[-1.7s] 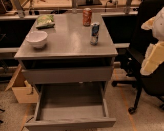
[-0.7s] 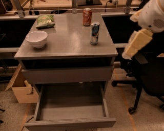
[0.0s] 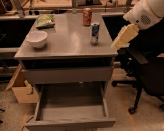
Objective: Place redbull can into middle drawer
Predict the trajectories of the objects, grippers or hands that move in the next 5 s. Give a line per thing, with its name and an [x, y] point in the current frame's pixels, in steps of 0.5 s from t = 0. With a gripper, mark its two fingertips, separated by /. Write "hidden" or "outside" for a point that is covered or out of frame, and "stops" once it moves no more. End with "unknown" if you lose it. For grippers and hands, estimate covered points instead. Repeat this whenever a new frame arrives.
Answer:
blue and silver Red Bull can: [95, 33] [95, 33] [95, 33] [95, 33] [95, 33] [95, 33] [95, 33] [94, 34] [94, 35] [95, 37] [96, 40]
robot gripper with yellow fingers: [113, 48]/[124, 17] [108, 46]/[121, 18] [100, 43]/[116, 20] [92, 40]/[110, 22] [88, 37]/[105, 21] [85, 34]/[101, 20] [83, 33]/[99, 19] [86, 30]/[90, 24] [87, 30]/[90, 24] [88, 33]/[91, 27] [89, 36]/[93, 29]

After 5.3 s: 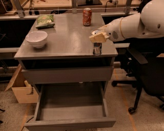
blue and silver Red Bull can: [97, 42] [93, 53] [90, 64] [86, 75] [82, 86] [78, 91] [76, 93] [74, 95] [71, 97] [71, 97] [69, 97]
robot gripper with yellow fingers: [90, 38]/[94, 31] [86, 49]/[91, 41] [83, 61]/[88, 52] [79, 72]/[85, 63] [76, 83]/[81, 75] [72, 88]/[78, 80] [70, 90]/[76, 83] [69, 92]/[75, 85] [66, 96]/[71, 89] [65, 96]/[71, 88] [64, 97]/[69, 89]

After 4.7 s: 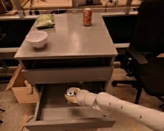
blue and silver Red Bull can: [70, 96] [69, 97] [67, 98] [66, 100] [66, 102] [66, 103] [65, 103] [64, 104] stops
robot gripper with yellow fingers: [65, 96]/[70, 88] [63, 97]/[68, 89] [61, 98]/[66, 90] [60, 100]/[65, 92] [60, 102]/[65, 94] [60, 103]/[66, 95] [60, 104]/[65, 96] [59, 105]/[65, 96] [58, 109]/[67, 93] [59, 112]/[72, 90] [63, 110]/[78, 88]

